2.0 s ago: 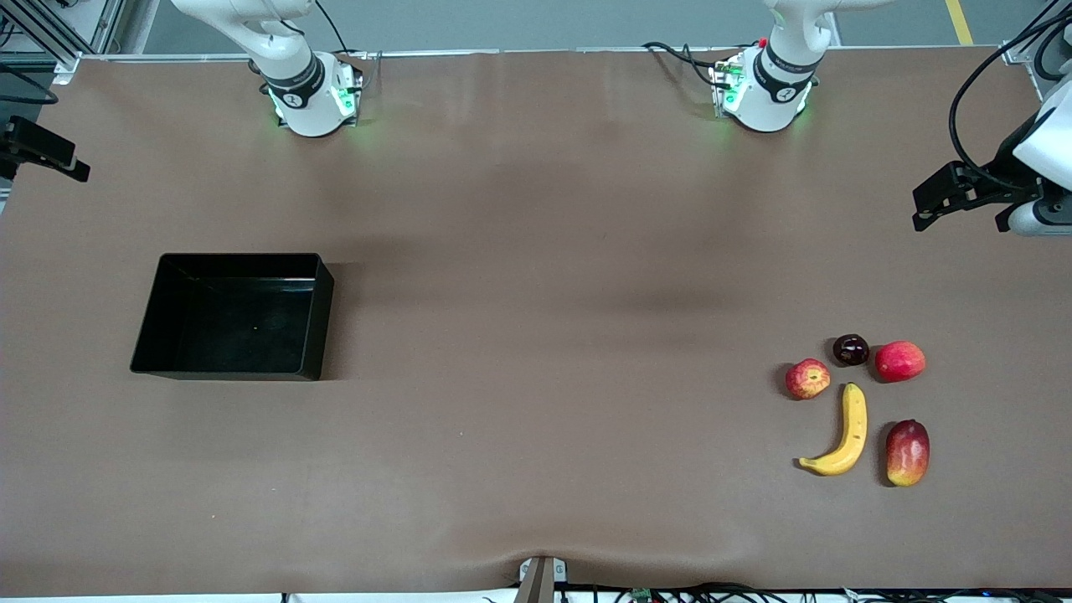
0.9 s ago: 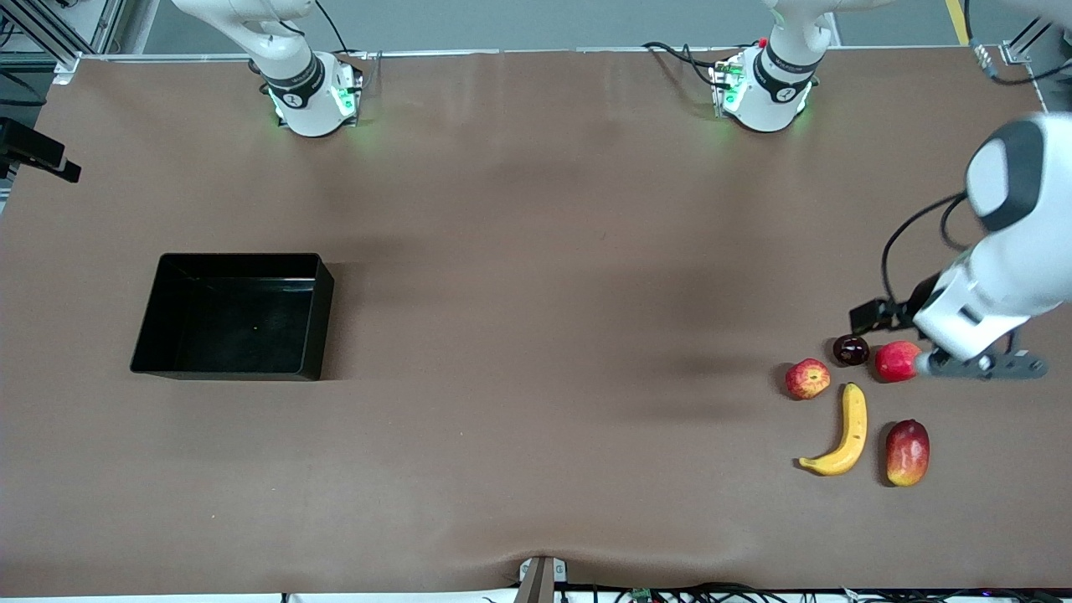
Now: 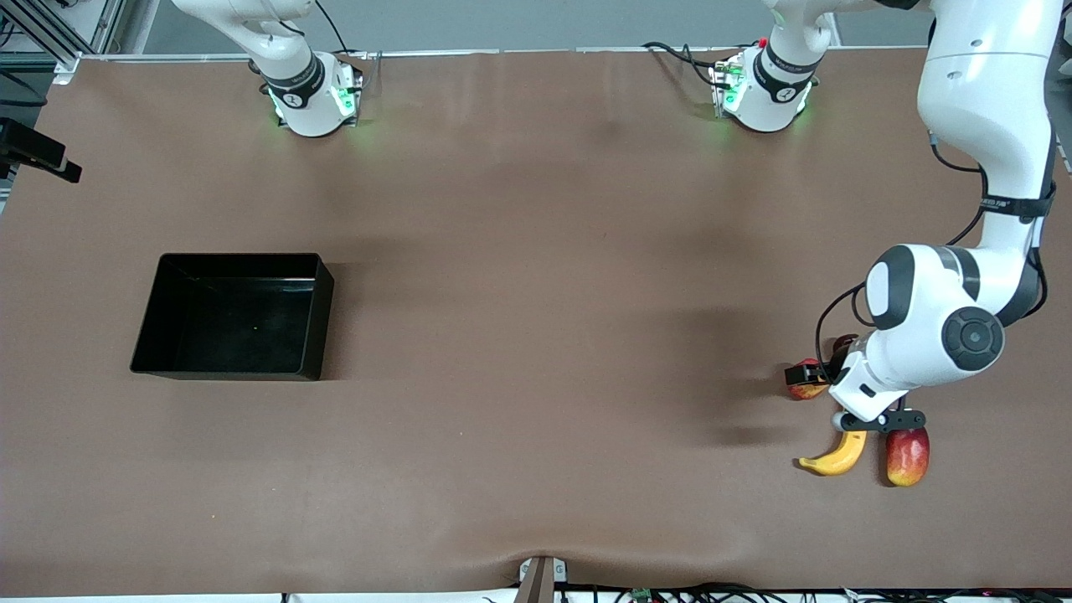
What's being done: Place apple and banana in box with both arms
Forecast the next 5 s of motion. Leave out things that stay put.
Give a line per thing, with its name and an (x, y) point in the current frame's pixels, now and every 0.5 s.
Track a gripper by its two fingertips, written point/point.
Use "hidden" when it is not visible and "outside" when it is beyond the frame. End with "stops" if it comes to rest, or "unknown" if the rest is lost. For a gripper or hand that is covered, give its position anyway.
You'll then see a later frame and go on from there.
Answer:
red-yellow apple: (807, 379) (807, 379) (807, 379) (807, 380) (808, 388) (809, 392) (811, 392) (815, 390) (825, 384) stops
robot's left gripper: (790, 381)/(837, 378) (788, 373)/(834, 372) (782, 371)/(828, 371) (791, 373)/(826, 373) (793, 379)/(828, 380) (796, 383)/(831, 383) (796, 383)/(831, 383) (798, 383)/(833, 384) (814, 371)/(852, 372) stops
robot's right gripper: (10, 172)/(77, 176) (10, 172)/(77, 176) (10, 172)/(77, 176) (10, 172)/(77, 176) (9, 172)/(77, 176) (9, 172)/(76, 176) (8, 173)/(76, 176) (10, 177)/(77, 181) (21, 198)/(81, 207) (33, 259)/(82, 275) (51, 277)/(96, 288)

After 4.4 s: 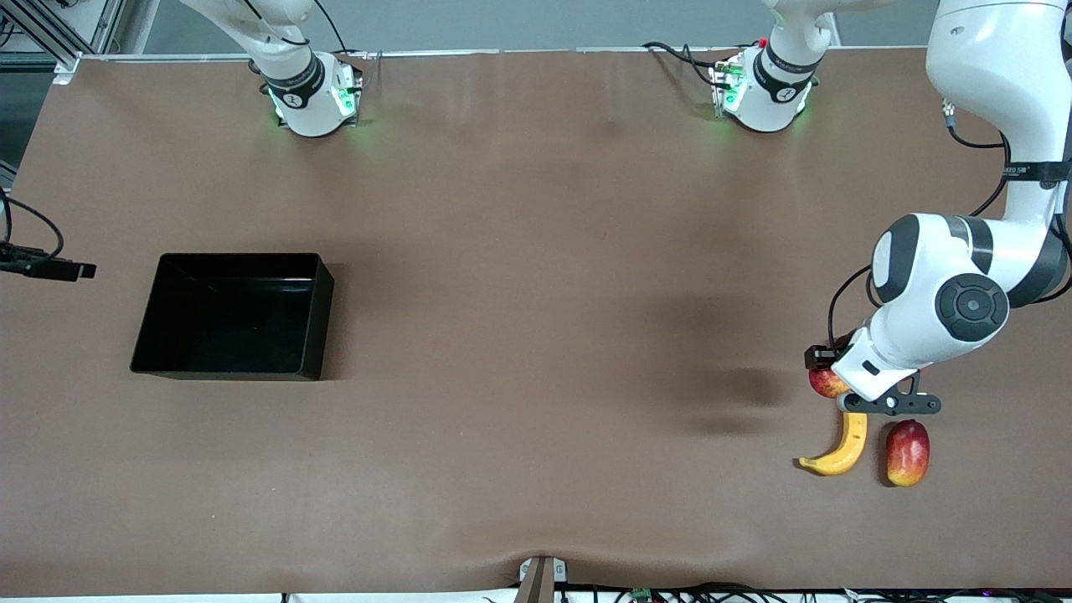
black box: (233, 317) (233, 317) (233, 317) (233, 317) (238, 317) (244, 317) (345, 321) (471, 311) (567, 288) (590, 286) (588, 286)
red-yellow apple: (829, 379) (829, 378) (828, 377) (827, 377) (827, 377) (826, 377) (825, 375) (823, 373) (818, 372) (789, 365) (724, 341)
robot's left gripper: (814, 367)/(853, 367) (812, 367)/(851, 367) (812, 366)/(851, 366) (811, 365)/(850, 364) (810, 366)/(848, 363) (810, 366)/(848, 363) (810, 364)/(848, 361) (805, 363)/(842, 359) (804, 363)/(842, 359) (782, 357)/(821, 355) (693, 329)/(730, 324)
robot's right gripper: (40, 256)/(90, 270) (40, 282)/(86, 296) (114, 280)/(150, 289) (154, 292)/(177, 291) (166, 285)/(168, 285) (163, 277)/(166, 277) (256, 285)/(259, 285) (398, 287)/(401, 287) (484, 260)/(487, 260) (498, 268)/(510, 266) (441, 281)/(484, 288)

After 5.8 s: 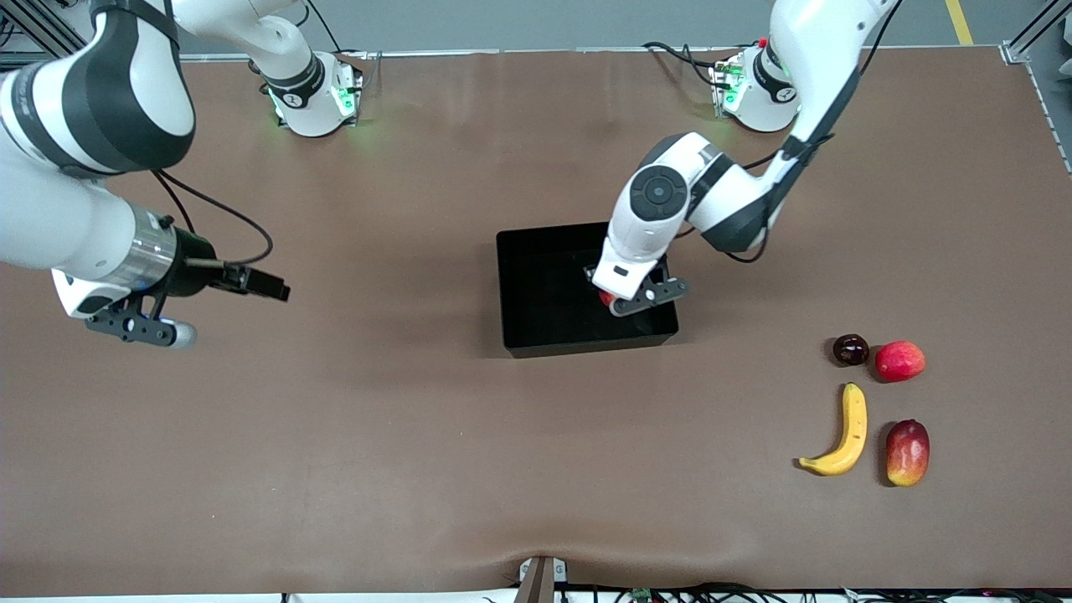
red-yellow apple: (618, 291) hidden hidden hidden (610, 263) stops
yellow banana: (844, 432) (844, 432) (844, 432) (844, 432) (844, 432) (844, 432) (844, 432) (822, 432) (799, 432) (756, 416) (682, 375)
robot's left gripper: (600, 285)/(632, 275) (595, 264)/(625, 255) (589, 267)/(630, 256) (615, 302)/(664, 288) (744, 368)/(799, 368) (792, 399)/(844, 410) (831, 416)/(881, 430) (830, 415)/(865, 425) (832, 427)/(851, 432) (750, 407)/(770, 411) (644, 352)/(663, 350)
robot's right gripper: (235, 288)/(286, 298) (203, 290)/(260, 299) (73, 271)/(130, 281) outside/(58, 185) (42, 199)/(105, 204) (47, 213)/(109, 217) (57, 215)/(123, 218) stops

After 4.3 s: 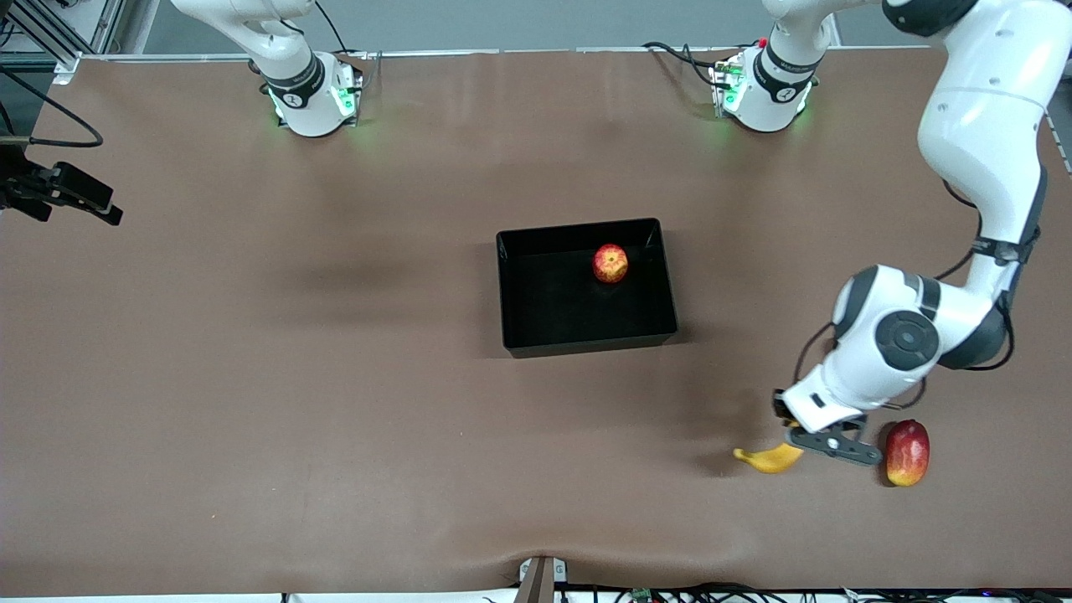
yellow banana: (786, 432) (712, 391) (638, 350) (564, 309) (555, 307) (547, 305) stops
robot's left gripper: (783, 421)/(802, 426) (691, 375)/(711, 376) (593, 318)/(612, 314) (558, 291)/(576, 287) (550, 295)/(566, 292) (545, 292)/(565, 288) (565, 310)/(614, 298) (722, 302)/(787, 293) (821, 270)/(896, 261) (859, 228)/(934, 221) (889, 211)/(961, 205)

